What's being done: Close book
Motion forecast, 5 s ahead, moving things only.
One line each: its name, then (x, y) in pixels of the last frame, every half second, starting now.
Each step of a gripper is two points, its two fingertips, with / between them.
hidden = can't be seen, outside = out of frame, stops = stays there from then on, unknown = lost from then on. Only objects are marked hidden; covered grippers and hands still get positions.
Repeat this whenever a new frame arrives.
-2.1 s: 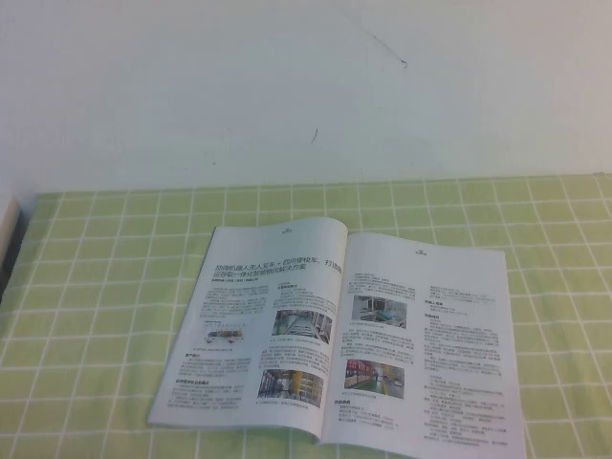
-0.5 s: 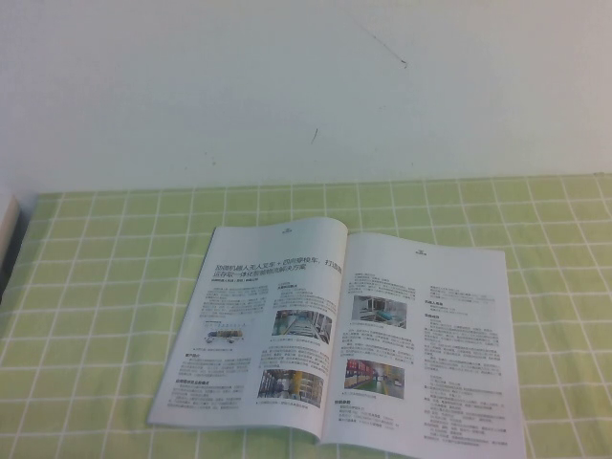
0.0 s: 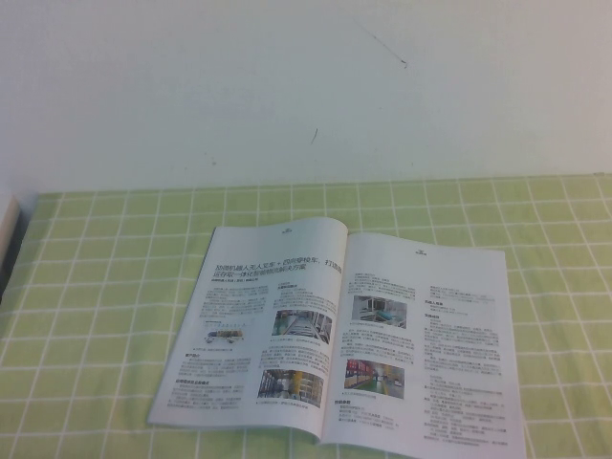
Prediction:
magazine-style book: (338, 339) (338, 339) (338, 339) (338, 339) (338, 339) (338, 339) (338, 339) (338, 339) (342, 338) (360, 340) (371, 342)
left gripper: outside outside outside outside outside (34, 339)/(34, 347) (93, 292)/(94, 307) (189, 252)/(187, 268) (229, 266)/(225, 281) (300, 285)/(295, 300) (393, 276)/(387, 291)
right gripper: outside outside outside outside outside (523, 290)/(531, 306) (495, 346)/(505, 364) (486, 360)/(497, 378) stops

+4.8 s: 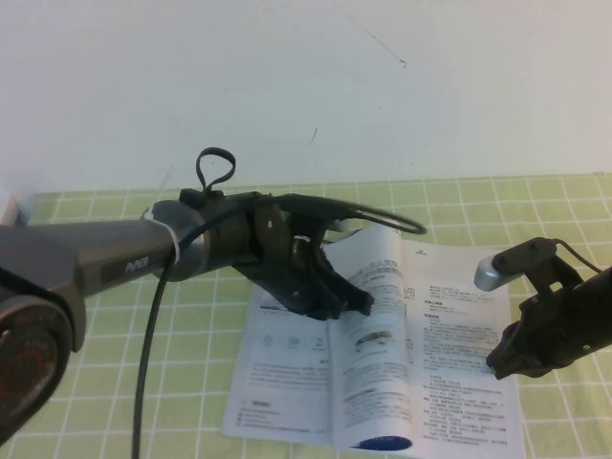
magazine-style book: (378, 344) (361, 338) (367, 338) (388, 341) (417, 345) stops
left gripper: (372, 298)/(367, 314) (426, 242)/(418, 257) (290, 240)/(282, 255) (362, 275)/(356, 290) (440, 244)/(434, 261) (304, 180)/(296, 201) (178, 160)/(170, 183) (94, 316)/(90, 335) (27, 440)/(26, 456) outside outside

